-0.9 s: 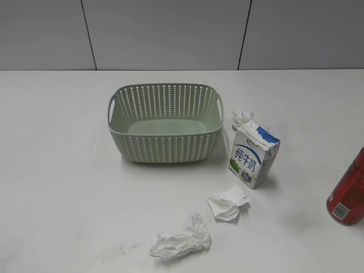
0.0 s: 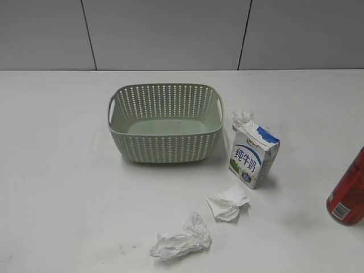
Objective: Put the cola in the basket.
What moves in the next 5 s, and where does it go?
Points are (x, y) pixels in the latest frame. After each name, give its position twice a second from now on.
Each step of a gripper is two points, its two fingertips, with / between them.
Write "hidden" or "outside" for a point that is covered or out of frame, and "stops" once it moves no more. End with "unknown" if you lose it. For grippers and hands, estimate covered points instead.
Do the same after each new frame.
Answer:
red cola can: (354, 189) (354, 189) (354, 189) (354, 189) (354, 189) (355, 194) (357, 164) (334, 87) (244, 60) (181, 90) (179, 109)
robot's right gripper: outside outside outside (361, 160)/outside (349, 173)/outside (353, 173)/outside (363, 147)/outside (340, 54)/outside (219, 39)/(245, 30) (165, 82)/(187, 73) (167, 103)/(188, 93)

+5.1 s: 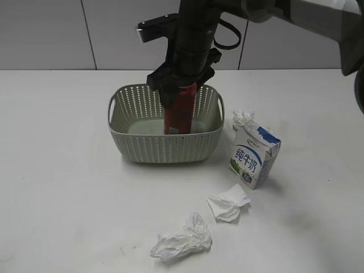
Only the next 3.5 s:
red cola can: (180, 111) (174, 104) stops
robot's right gripper: (167, 103)/(188, 93) (158, 84)/(186, 73) (172, 29)/(203, 24) outside (360, 11)/outside outside outside outside

